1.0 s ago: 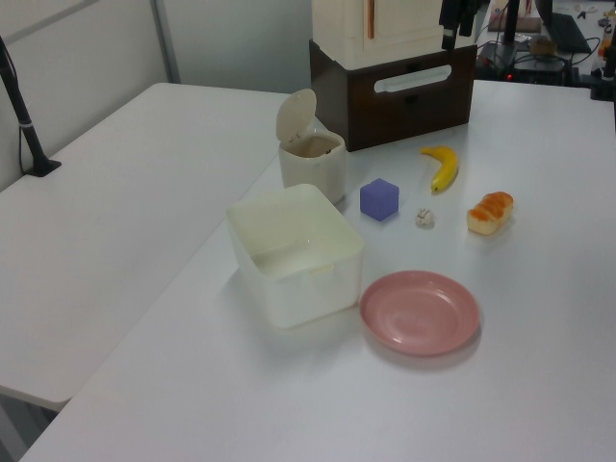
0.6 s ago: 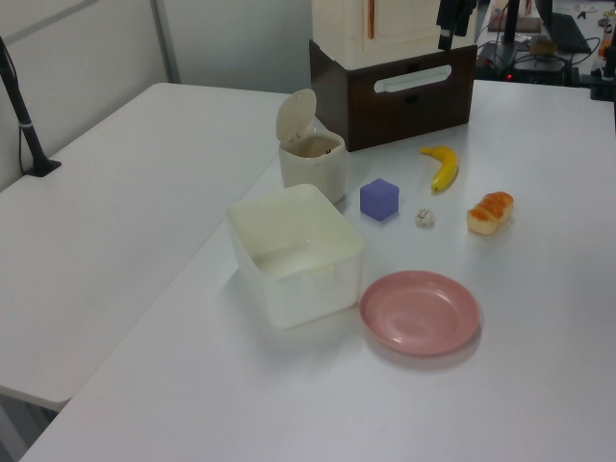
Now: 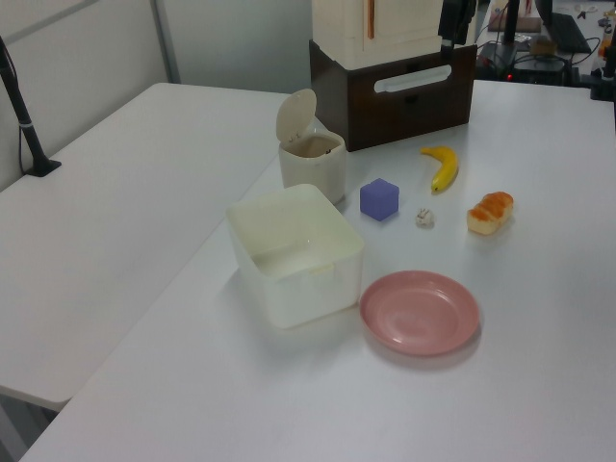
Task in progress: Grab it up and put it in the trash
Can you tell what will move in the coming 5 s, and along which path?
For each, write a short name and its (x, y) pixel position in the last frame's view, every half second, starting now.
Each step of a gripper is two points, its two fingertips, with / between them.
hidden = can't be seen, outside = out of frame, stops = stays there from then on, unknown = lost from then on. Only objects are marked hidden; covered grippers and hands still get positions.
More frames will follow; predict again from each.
gripper: (459, 46)/(445, 60) (458, 48)/(445, 62) (458, 51)/(445, 66) (456, 55)/(444, 70) (453, 56)/(440, 71) (453, 56)/(440, 71) (441, 85)/(431, 101) (432, 145)/(424, 164) (436, 177)/(430, 201) (428, 194)/(422, 219) (429, 199)/(424, 224)

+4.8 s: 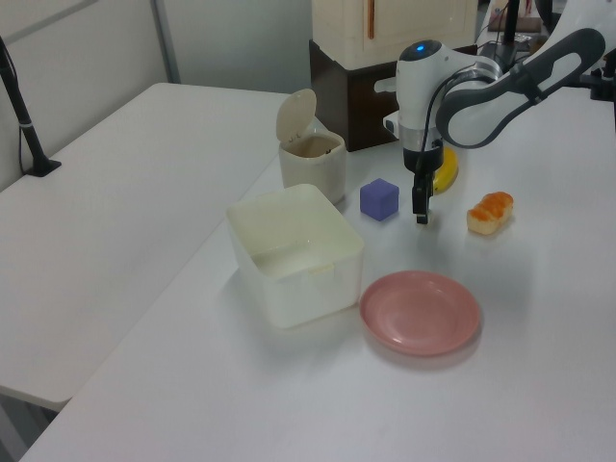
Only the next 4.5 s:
crumpled white paper ball: (424, 218) (425, 216) (414, 199) (382, 156) (343, 119) (325, 123) hidden hidden hidden hidden
gripper: (428, 196)/(423, 222) (429, 205)/(425, 225) (421, 208)/(420, 213) (376, 147)/(373, 151) (343, 113)/(337, 114) (328, 118)/(321, 120) (340, 118)/(306, 124) (385, 129)/(364, 154) (425, 81)/(406, 102) (453, 59)/(437, 78)

